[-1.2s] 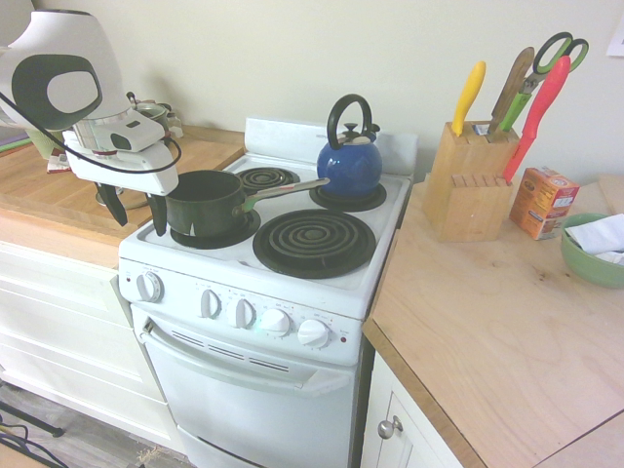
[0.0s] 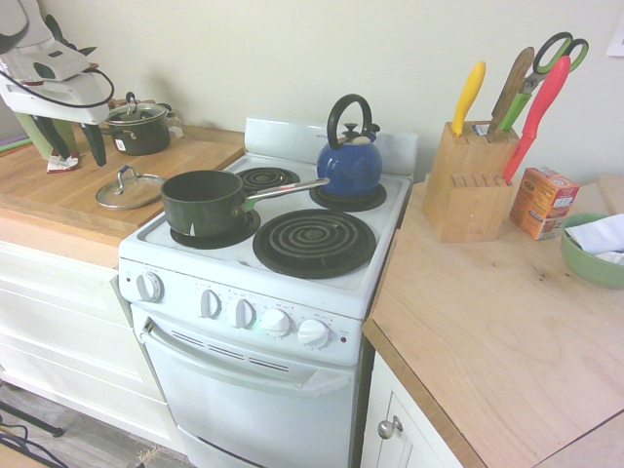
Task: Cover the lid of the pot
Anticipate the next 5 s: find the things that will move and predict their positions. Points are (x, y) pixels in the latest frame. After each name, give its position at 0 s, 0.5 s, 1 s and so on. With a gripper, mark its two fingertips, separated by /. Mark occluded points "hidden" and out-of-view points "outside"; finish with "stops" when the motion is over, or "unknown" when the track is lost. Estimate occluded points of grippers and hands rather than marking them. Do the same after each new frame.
glass pot lid: (131, 190) (131, 190) (131, 190) (131, 190) (131, 190) (132, 189) (135, 170) (145, 139) (175, 134) (195, 173) (206, 172)
gripper: (101, 163)/(69, 157) (132, 163)/(102, 160) (136, 172)/(107, 171) (142, 175)/(114, 174) (137, 178)/(120, 178) (136, 179)/(130, 179) (134, 167)/(134, 167) (143, 115)/(143, 115) (177, 119)/(177, 119) (197, 157)/(197, 157) (210, 156)/(210, 156)

